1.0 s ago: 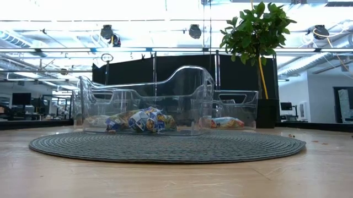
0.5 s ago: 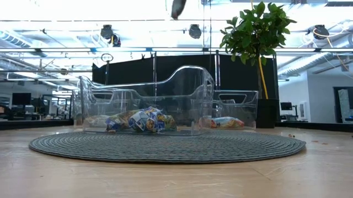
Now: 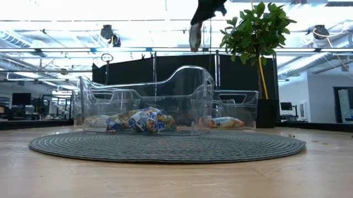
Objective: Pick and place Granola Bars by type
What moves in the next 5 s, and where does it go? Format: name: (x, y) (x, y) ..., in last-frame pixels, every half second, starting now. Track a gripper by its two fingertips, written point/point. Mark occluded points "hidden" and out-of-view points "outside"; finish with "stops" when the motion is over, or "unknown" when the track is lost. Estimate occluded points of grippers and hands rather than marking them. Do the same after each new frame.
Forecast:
light blue wrapped granola bar: (195, 36) (207, 67) (221, 97) (232, 107) (227, 113) (223, 118) stops
robot's left gripper: outside outside outside outside (103, 1)/outside (102, 3)/outside (95, 15)/outside (86, 12)/outside (82, 10)/outside (83, 29)/(58, 2) (84, 47)/(60, 23)
robot's right gripper: (191, 16)/(192, 16) (199, 49)/(199, 49) (211, 79)/(212, 79) (222, 92)/(223, 92) (217, 92)/(221, 91) (207, 86)/(214, 85) (192, 73)/(198, 72) (182, 42)/(188, 48) (192, 16)/(197, 29) (238, 20)/(237, 36) (260, 40)/(256, 54)

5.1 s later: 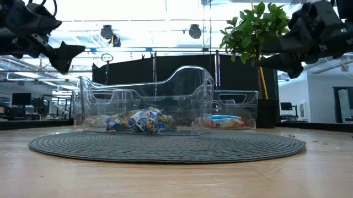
robot's left gripper: (84, 47)/(60, 24) (85, 53)/(62, 32) (88, 56)/(68, 36) (87, 53)/(66, 32) (91, 54)/(77, 33) (94, 62)/(88, 45) stops
robot's right gripper: (261, 43)/(258, 56) (265, 56)/(261, 67) (265, 75)/(263, 83) (265, 56)/(261, 65) (270, 59)/(266, 68) (267, 65)/(269, 71) (267, 65)/(269, 71) (266, 62)/(269, 69) stops

